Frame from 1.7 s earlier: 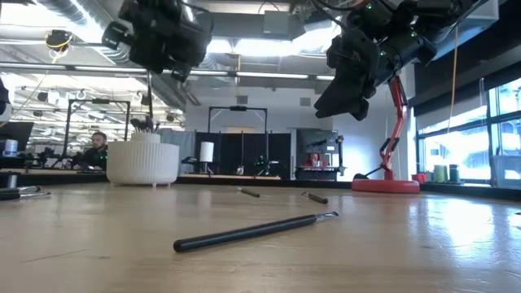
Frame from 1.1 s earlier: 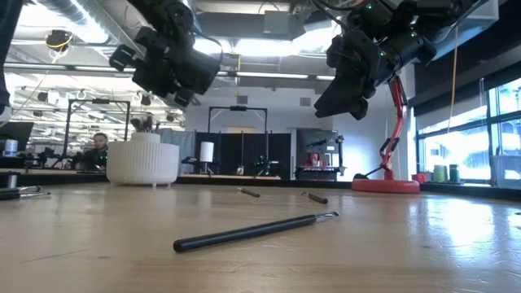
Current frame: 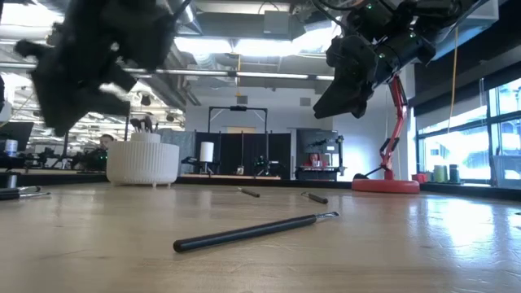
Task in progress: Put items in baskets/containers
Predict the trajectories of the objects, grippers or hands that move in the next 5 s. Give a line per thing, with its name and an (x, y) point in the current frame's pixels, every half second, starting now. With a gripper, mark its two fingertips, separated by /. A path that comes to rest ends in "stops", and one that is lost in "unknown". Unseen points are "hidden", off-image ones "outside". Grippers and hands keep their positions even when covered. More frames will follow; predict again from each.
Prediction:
black makeup brush: (13, 190) (13, 190) (13, 190) (11, 190) (8, 190) (8, 182) (47, 170) (96, 159) (144, 147) stops
robot's left gripper: (47, 128)/(56, 136) (19, 172)/(30, 180) (27, 178)/(50, 191) (12, 187)/(27, 195) outside/(9, 197) (12, 191)/(14, 192) (151, 62)/(152, 62) (128, 79)/(129, 80) (128, 80)/(130, 80) (145, 115)/(146, 116) (76, 152)/(91, 156)

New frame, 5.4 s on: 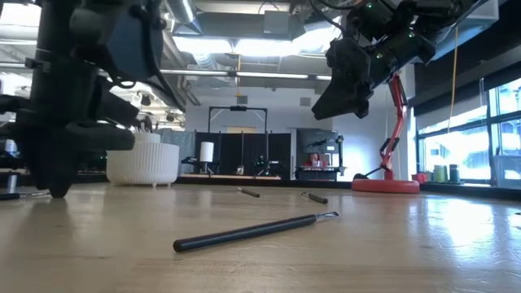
robot's left gripper: (34, 196)/(47, 205) outside (4, 144)/(7, 145) outside outside outside outside outside outside outside outside

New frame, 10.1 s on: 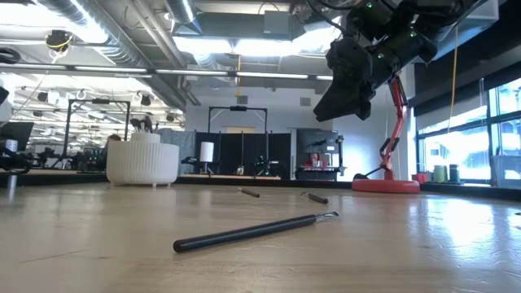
black makeup brush: hidden hidden hidden hidden (56, 135) (101, 122) (146, 108) (153, 117) (149, 131) (146, 146) (145, 149)
robot's left gripper: outside outside outside outside (118, 115)/(120, 115) (138, 80)/(140, 80) (162, 78)/(163, 78) (163, 106)/(165, 106) (171, 109)/(181, 109) (220, 161)/(231, 159) (229, 186)/(240, 186)
robot's right gripper: (315, 114)/(317, 120) (316, 115)/(318, 121) (316, 116)/(318, 121) (316, 115)/(318, 121) (315, 115)/(318, 121) (316, 115)/(318, 121) (316, 117)/(318, 122) (317, 118)/(319, 122) (318, 119)/(319, 123) (341, 115)/(344, 120) (349, 121)/(352, 125)

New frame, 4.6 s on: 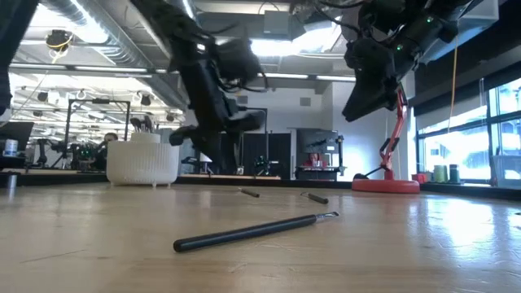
black makeup brush: (248, 192) (250, 192) (247, 186) (218, 142) (189, 98) (163, 97) (148, 110) (144, 133) (143, 149) stops
robot's left gripper: (224, 169)/(235, 168) (228, 191)/(240, 191) (232, 193)/(238, 194) (234, 192)/(234, 192) (195, 80)/(196, 80) (166, 70)/(166, 70) (152, 82)/(153, 82) (149, 101)/(153, 103) (212, 113)/(216, 113) (309, 166)/(317, 163) (326, 191)/(341, 187)
robot's right gripper: (344, 116)/(347, 120) (350, 122)/(353, 126) (350, 122)/(353, 126) (350, 122)/(353, 126) (348, 121)/(351, 125) (347, 120)/(349, 124) (345, 119)/(348, 123) (345, 118)/(347, 122) (345, 119)/(348, 123) (361, 114)/(365, 117) (374, 107)/(379, 110)

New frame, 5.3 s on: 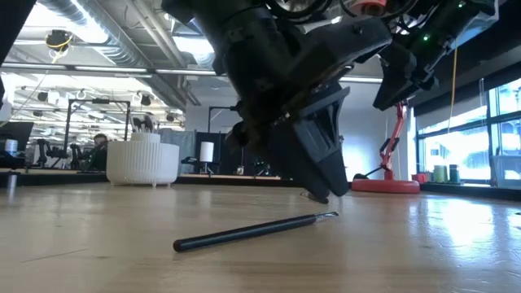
black makeup brush: (255, 231) (255, 231) (228, 218) (216, 139) (200, 77) (163, 108) (147, 120) (144, 128) (145, 138) (146, 147) (146, 149)
robot's left gripper: (326, 195)/(340, 192) (333, 216)/(346, 215) (311, 239)/(312, 239) (259, 111)/(259, 112) (193, 47)/(194, 47) (169, 78)/(169, 78) (148, 96)/(149, 96) (150, 95)/(155, 98) (194, 107)/(201, 111) (284, 144)/(294, 142) (310, 178)/(323, 177)
robot's right gripper: (374, 108)/(379, 110) (374, 108)/(379, 110) (375, 108)/(380, 110) (370, 104)/(375, 107) (355, 108)/(360, 111) (355, 109)/(359, 112) (353, 108)/(357, 110) (353, 108)/(357, 110) (350, 106)/(355, 109) (366, 102)/(370, 107) (375, 106)/(380, 110)

